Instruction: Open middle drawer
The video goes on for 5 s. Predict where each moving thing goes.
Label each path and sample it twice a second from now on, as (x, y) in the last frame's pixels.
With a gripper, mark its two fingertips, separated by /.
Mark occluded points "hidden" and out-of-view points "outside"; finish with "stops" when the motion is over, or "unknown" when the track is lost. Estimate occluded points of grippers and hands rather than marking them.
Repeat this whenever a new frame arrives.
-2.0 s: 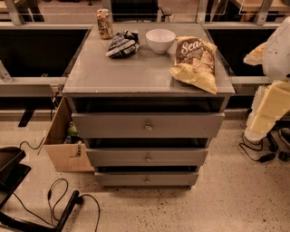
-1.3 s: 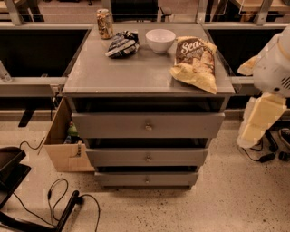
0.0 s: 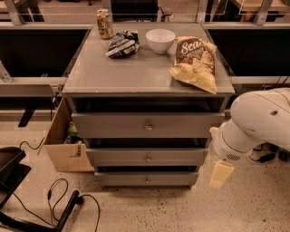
robot gripper: (214, 188)/(210, 130) (204, 191)/(200, 139) (193, 192)/(188, 146) (189, 194)/(183, 147) (184, 191)/(177, 147) (177, 186)/(171, 145) (173, 181)/(167, 143) (175, 173)/(171, 150) (177, 165)/(175, 156) (177, 163)/(175, 156) (177, 162)/(175, 156)

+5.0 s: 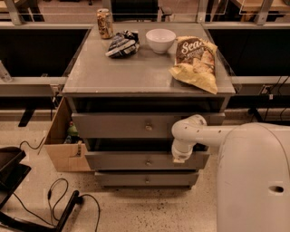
robot gripper: (177, 162)/(175, 156) (177, 162)/(175, 156) (177, 164)/(176, 158) (177, 164)/(176, 159) (177, 165)/(176, 160) (177, 166)/(176, 161) (178, 167)/(176, 161) (177, 168)/(176, 160) (178, 179)/(174, 151) (179, 188)/(173, 145) (179, 194)/(173, 151)

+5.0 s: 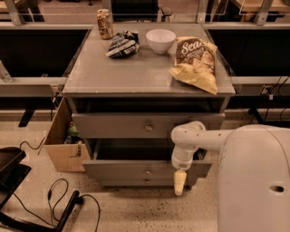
gray drawer with round knob: (148, 161) (148, 162) (148, 162) (148, 162) (148, 163) (148, 164) (148, 164) (148, 166) (148, 168) (148, 170) (148, 171)
robot gripper: (179, 194)/(173, 151) (176, 193)/(172, 161) (176, 186)/(174, 172) (176, 183)/(175, 174) (176, 182)/(175, 175) (177, 182)/(175, 175) (177, 181)/(175, 175) (177, 182)/(175, 176) (177, 184)/(176, 178) (177, 186)/(176, 180) (178, 189)/(177, 183)

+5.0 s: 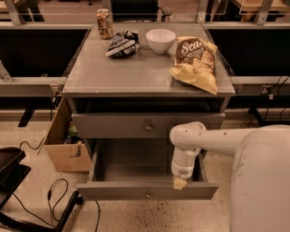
robot gripper: (178, 189)/(177, 183) (179, 191)/(177, 185) (179, 192)/(177, 186) (178, 191)/(177, 186) (178, 191)/(176, 185) (178, 191)/(176, 185) (177, 193)/(176, 184) (178, 206)/(173, 168) (180, 215)/(174, 159) (179, 210)/(175, 177) (178, 205)/(176, 195)

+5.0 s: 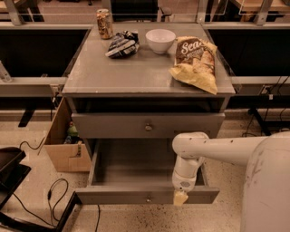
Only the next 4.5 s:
robot gripper: (178, 205)/(176, 195) (177, 203)/(176, 197) (177, 202)/(176, 197) (177, 203)/(175, 196) (176, 204)/(175, 195) (177, 209)/(174, 187) (178, 222)/(173, 168) (181, 219)/(173, 160) (184, 217)/(174, 152) (186, 215)/(174, 147)

